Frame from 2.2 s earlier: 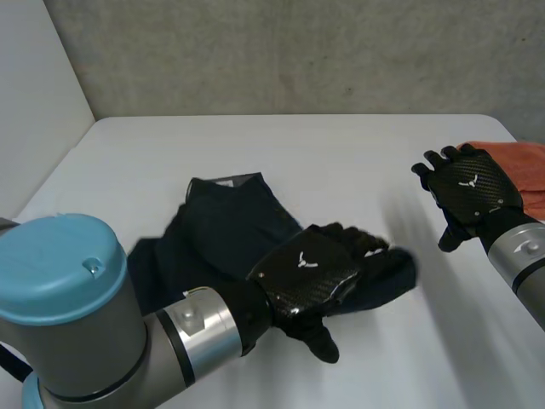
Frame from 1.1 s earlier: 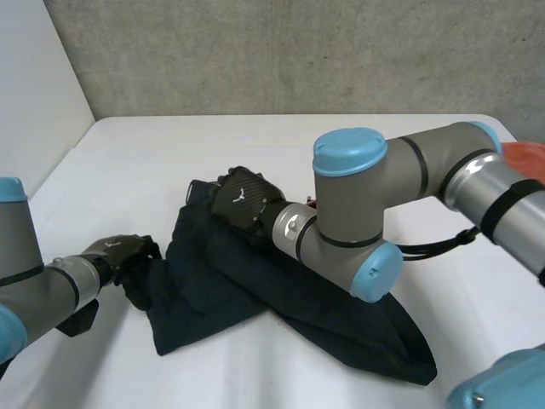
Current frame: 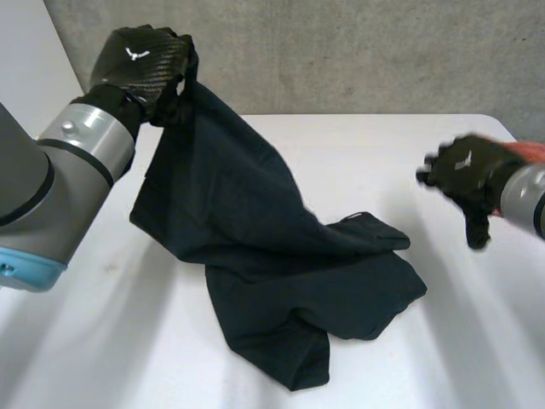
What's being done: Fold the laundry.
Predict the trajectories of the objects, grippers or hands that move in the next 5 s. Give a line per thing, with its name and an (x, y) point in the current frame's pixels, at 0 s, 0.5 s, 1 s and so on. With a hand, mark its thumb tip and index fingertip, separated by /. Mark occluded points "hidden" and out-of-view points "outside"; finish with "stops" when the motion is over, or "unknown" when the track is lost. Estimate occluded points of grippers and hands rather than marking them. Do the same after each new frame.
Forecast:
dark navy shorts: (264, 247) (264, 250) (276, 278) (281, 285) (284, 285) (279, 192) (278, 160) (286, 206) (294, 220) stops
left black-gloved robot hand: (181, 115)/(192, 85) (179, 125)/(191, 98) (194, 168)/(214, 88) (184, 228)/(202, 163) (165, 290)/(179, 260) outside outside (184, 109)/(196, 57) (207, 213)/(222, 127) (211, 319)/(228, 252) (208, 289)/(222, 244)
right black-gloved robot hand: (477, 245)/(419, 176) (380, 261)/(345, 197) (366, 261)/(330, 202) (360, 249)/(331, 207) (351, 239)/(330, 217) outside outside (393, 126)/(373, 86) (401, 215)/(372, 149) (407, 300)/(371, 247) (400, 277)/(375, 242)

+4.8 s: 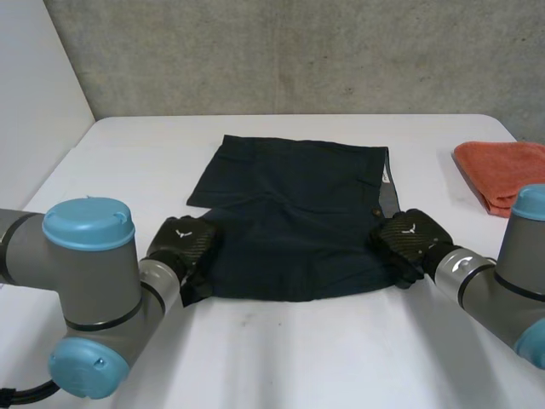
dark navy shorts: (294, 220) (293, 217) (300, 243) (309, 267) (313, 229) (313, 233) (314, 236) (318, 246) (323, 255) stops
left black-gloved robot hand: (205, 290)/(221, 243) (211, 289)/(223, 245) (187, 313)/(214, 277) (207, 274)/(225, 243) (232, 173)/(245, 134) (217, 198)/(240, 122) (212, 248)/(236, 166) (212, 237)/(235, 153) (213, 225)/(234, 141) (252, 203)/(272, 115) (294, 273)/(314, 200)
right black-gloved robot hand: (401, 283)/(373, 245) (399, 268)/(377, 239) (419, 289)/(393, 261) (425, 282)/(398, 256) (398, 192)/(384, 162) (415, 215)/(399, 155) (392, 287)/(373, 238) (339, 289)/(318, 251) (285, 291)/(262, 263) (345, 248)/(310, 180) (376, 272)/(351, 211)

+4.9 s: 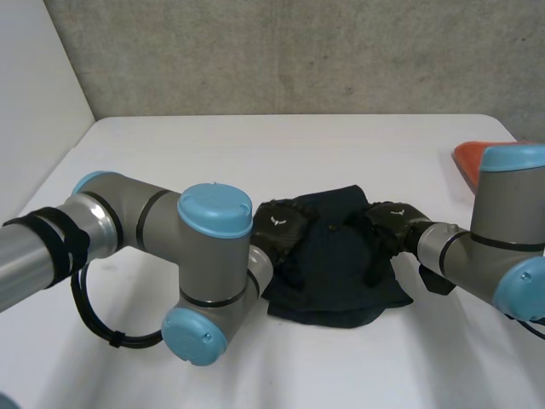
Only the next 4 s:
dark navy shorts: (324, 259) (324, 259) (323, 258) (319, 252) (324, 223) (430, 158) (478, 156) (507, 158) (508, 162)
left black-gloved robot hand: (298, 285)/(316, 214) (279, 228)/(308, 142) (272, 250)/(313, 162) (270, 260)/(316, 171) (268, 260)/(313, 170) (272, 248)/(313, 158) (272, 259)/(310, 172) (272, 266)/(309, 180) (272, 265)/(310, 179)
right black-gloved robot hand: (371, 280)/(347, 221) (397, 239)/(370, 171) (367, 300)/(339, 230) (352, 300)/(328, 243) (353, 247)/(339, 215) (456, 153)/(438, 121) (510, 156)/(496, 127) (543, 158)/(531, 130) outside

